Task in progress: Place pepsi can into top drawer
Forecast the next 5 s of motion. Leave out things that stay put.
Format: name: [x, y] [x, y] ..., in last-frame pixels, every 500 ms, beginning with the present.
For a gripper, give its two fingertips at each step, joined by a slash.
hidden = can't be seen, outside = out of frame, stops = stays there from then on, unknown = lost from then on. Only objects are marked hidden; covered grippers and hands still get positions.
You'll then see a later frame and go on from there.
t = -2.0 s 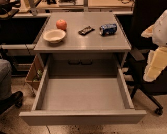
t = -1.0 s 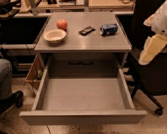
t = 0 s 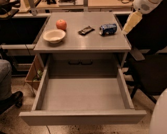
blue Pepsi can: [108, 29] [108, 29] [108, 29] [108, 29] [108, 29] [108, 29] [107, 23] [98, 30] [95, 31] stops
robot gripper with yellow fingers: [124, 33]/[134, 5] [124, 32]/[134, 6] [117, 30]/[127, 8] [106, 29]/[117, 12] [99, 29]/[111, 15] [97, 33]/[107, 19] [97, 37]/[107, 23] [97, 38]/[106, 24] [96, 35]/[104, 23] [91, 36]/[100, 24] [88, 37]/[97, 25]

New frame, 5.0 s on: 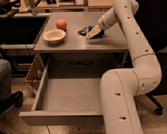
blue Pepsi can: [96, 32] [94, 31] [92, 31] [97, 30] [102, 30] [105, 30] [104, 33] [105, 41] [107, 46] [105, 63] [103, 67]
robot gripper with yellow fingers: [88, 37]/[97, 25] [89, 37]/[96, 26] [92, 35]/[96, 27] [97, 34]/[101, 27] [102, 33]/[106, 26] [105, 34]/[109, 27] [105, 37]/[109, 30] [106, 44]/[109, 37] [109, 49]/[112, 42] [106, 67]/[110, 59] [104, 71]/[109, 63]

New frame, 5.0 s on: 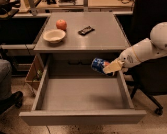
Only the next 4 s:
blue Pepsi can: [103, 67] [99, 75] [95, 82] [92, 87] [90, 88] [89, 88] [88, 91] [90, 94] [91, 92]
robot gripper with yellow fingers: [104, 71]/[109, 63] [100, 78]/[104, 71] [96, 86]/[99, 79] [92, 91]/[96, 84] [90, 92]/[94, 85] [89, 92]/[93, 85] [88, 93]/[93, 84] [90, 93]/[102, 79] [100, 90]/[112, 71]

